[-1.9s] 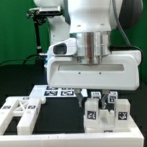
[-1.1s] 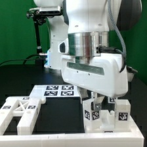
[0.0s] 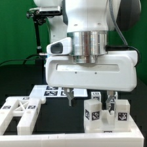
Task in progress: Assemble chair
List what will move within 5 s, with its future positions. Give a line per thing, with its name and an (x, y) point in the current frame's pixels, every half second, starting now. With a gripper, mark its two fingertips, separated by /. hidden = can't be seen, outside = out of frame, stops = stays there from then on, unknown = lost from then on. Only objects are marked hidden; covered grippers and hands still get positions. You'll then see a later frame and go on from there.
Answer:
robot gripper: (73, 106)/(107, 110) (74, 109)/(109, 108) (78, 109)/(105, 108) (82, 110)/(101, 108) (83, 108)/(99, 110) (85, 105)/(98, 111) (86, 104)/(100, 112) (80, 104)/(110, 112) (75, 108)/(110, 111) (78, 109)/(112, 109) (85, 110)/(105, 109)

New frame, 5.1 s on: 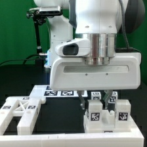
white chair leg: (95, 115) (92, 115) (92, 115) (93, 115) (93, 115) (93, 115) (93, 115) (93, 115) (91, 115) (88, 114) (85, 113)
white chair leg: (123, 114) (122, 114) (122, 114) (122, 114) (122, 114) (122, 114) (122, 114) (121, 115) (120, 116) (118, 116) (114, 116)
white chair seat: (107, 123) (107, 123) (107, 123) (106, 123) (106, 123) (106, 123) (106, 123) (106, 123) (105, 124) (103, 124) (100, 123)
robot gripper: (86, 110)/(103, 109) (84, 107)/(102, 110) (85, 105)/(99, 112) (84, 105)/(102, 114) (79, 105)/(107, 114) (78, 109)/(109, 112) (78, 111)/(108, 110) (82, 112)/(103, 109) (83, 110)/(100, 110) (79, 108)/(98, 111) (73, 105)/(98, 111)

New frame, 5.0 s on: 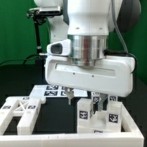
white chair leg: (85, 113) (85, 113) (85, 113) (85, 113) (85, 113) (84, 113) (86, 109) (81, 94) (75, 87) (69, 94) (63, 103)
white chair leg: (114, 116) (114, 116) (114, 116) (114, 116) (114, 116) (113, 116) (115, 112) (111, 97) (105, 88) (98, 93) (91, 103)
white chair seat: (100, 123) (100, 123) (100, 123) (100, 123) (100, 123) (99, 123) (100, 120) (95, 106) (89, 96) (83, 95) (77, 94)
robot gripper: (73, 105)/(98, 111) (74, 92)/(105, 95) (74, 91)/(105, 94) (72, 104)/(101, 108) (69, 116)/(97, 122) (72, 121)/(92, 125) (79, 119)/(87, 120) (72, 105)/(81, 106) (65, 95)/(75, 96) (62, 93)/(72, 93) (61, 93)/(70, 93)

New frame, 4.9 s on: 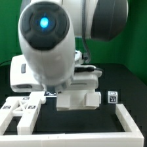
white chair leg: (64, 102) (62, 108) (61, 110) (61, 109) stops
white chair leg: (92, 101) (85, 111) (82, 115) stops
white chair seat: (77, 94) (78, 96) stops
robot gripper: (60, 93)/(70, 92) (61, 95)/(71, 96) (55, 95)/(71, 96) (44, 94)/(70, 93) (33, 95)/(67, 92) (23, 98)/(54, 95) (14, 103)/(46, 102) (13, 108)/(45, 107) (13, 117)/(44, 118) (15, 124)/(43, 125) (20, 126)/(38, 127)

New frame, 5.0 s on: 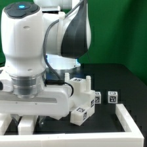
white chair backrest: (21, 113) (21, 111) (22, 94) (24, 77) (47, 64) (66, 61) (74, 63) (75, 65) (79, 68) (80, 69) (80, 70)
robot gripper: (20, 126)/(38, 127) (20, 124)/(37, 125) (21, 105)/(38, 107) (22, 87)/(39, 88) (41, 73)/(57, 76) (59, 69)/(73, 72) (69, 70)/(83, 73) (70, 72)/(85, 75) (73, 74)/(87, 77) (75, 75)/(89, 78) (76, 76)/(90, 79)

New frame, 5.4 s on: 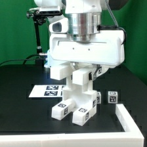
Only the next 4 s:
white chair backrest: (81, 70) (82, 68) (83, 68) (84, 68) (83, 68) (81, 69) (81, 70) (81, 72) (79, 83)
robot gripper: (77, 77)/(91, 80) (79, 75)/(93, 78) (80, 75)/(94, 78) (80, 76)/(94, 79) (80, 76)/(94, 79) (78, 76)/(92, 79) (77, 78)/(91, 81) (77, 80)/(91, 83) (77, 90)/(90, 94)

